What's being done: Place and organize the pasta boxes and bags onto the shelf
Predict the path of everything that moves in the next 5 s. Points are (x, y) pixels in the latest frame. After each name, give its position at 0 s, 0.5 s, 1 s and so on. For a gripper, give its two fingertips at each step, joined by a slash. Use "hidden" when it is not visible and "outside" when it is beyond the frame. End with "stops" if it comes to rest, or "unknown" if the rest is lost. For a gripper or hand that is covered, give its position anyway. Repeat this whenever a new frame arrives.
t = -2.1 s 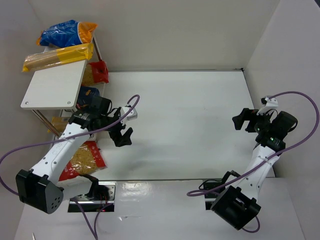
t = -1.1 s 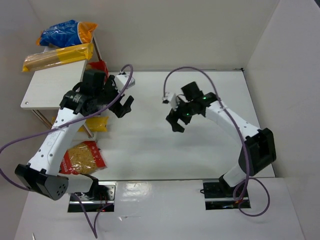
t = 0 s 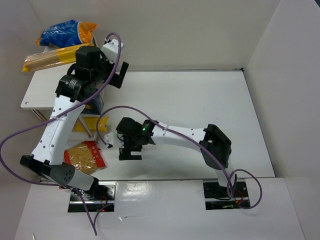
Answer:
red and clear pasta bag: (81, 161) (81, 161) (81, 161) (81, 161) (81, 161) (81, 161) (81, 161) (88, 166) (120, 156) (140, 137) (142, 122)
robot's left gripper: (105, 67)/(124, 76) (103, 66)/(122, 75) (103, 69)/(122, 76) (103, 69)/(122, 77) (104, 69)/(123, 77) (104, 70)/(123, 78) (106, 71)/(124, 79) (107, 71)/(125, 79) (110, 72)/(127, 81) (113, 74)/(129, 84) (117, 82)/(132, 93)
robot's right gripper: (133, 158)/(131, 140) (110, 162)/(109, 144) (100, 167)/(99, 150) (101, 178)/(99, 161) (100, 175)/(99, 159) (95, 168)/(95, 156) (95, 165)/(95, 164) (108, 173)/(108, 173) (142, 154)/(142, 154) (159, 138)/(160, 138) (160, 124)/(160, 124)

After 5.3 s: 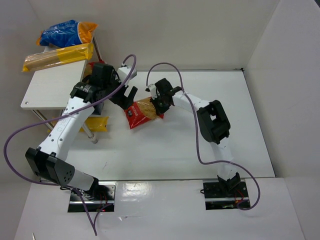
red and clear pasta bag: (143, 112) (144, 107) (144, 105) (146, 107) (145, 107) (144, 107) (143, 107) (142, 107) (138, 103) (133, 92) (129, 78)
robot's left gripper: (119, 93)/(133, 103) (119, 100)/(131, 111) (115, 109)/(127, 120) (118, 112)/(129, 126) (142, 113)/(149, 128) (151, 109)/(156, 123) (153, 104)/(157, 118) (154, 107)/(154, 108) (142, 99)/(142, 99) (137, 75)/(137, 75) (133, 57)/(133, 57)
robot's right gripper: (158, 114)/(158, 113) (158, 110)/(158, 110) (159, 105)/(159, 105) (155, 101)/(167, 94) (205, 102)/(218, 99) (218, 108)/(232, 105) (221, 109)/(235, 107) (221, 109)/(234, 107) stops

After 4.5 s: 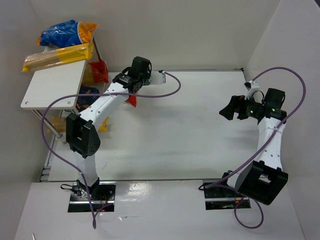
red and clear pasta bag: (133, 90) (130, 80) (136, 97) (116, 98) (97, 92) (84, 92) (68, 99) (68, 95) (58, 92) (55, 88) (55, 85)
robot's left gripper: (135, 74)/(135, 74) (135, 56)/(135, 56) (141, 85)/(141, 85) (112, 79)/(112, 79) (92, 67)/(92, 67) (72, 67)/(72, 67) (57, 77)/(57, 77) (67, 77)/(67, 77) (53, 69)/(53, 69) (56, 64)/(56, 64) (63, 65)/(66, 68)

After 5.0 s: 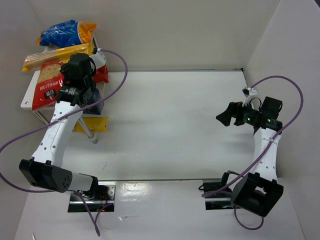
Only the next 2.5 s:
robot's left gripper: (63, 65)/(68, 69) (62, 59)/(79, 72) (87, 62)/(104, 78) (119, 101)/(130, 116) (128, 125)/(137, 137) (129, 129)/(137, 141)
robot's right gripper: (217, 116)/(230, 114) (217, 116)/(230, 114) (217, 116)/(230, 114) (223, 115)/(238, 114) (229, 117)/(246, 117) (231, 118)/(248, 118)

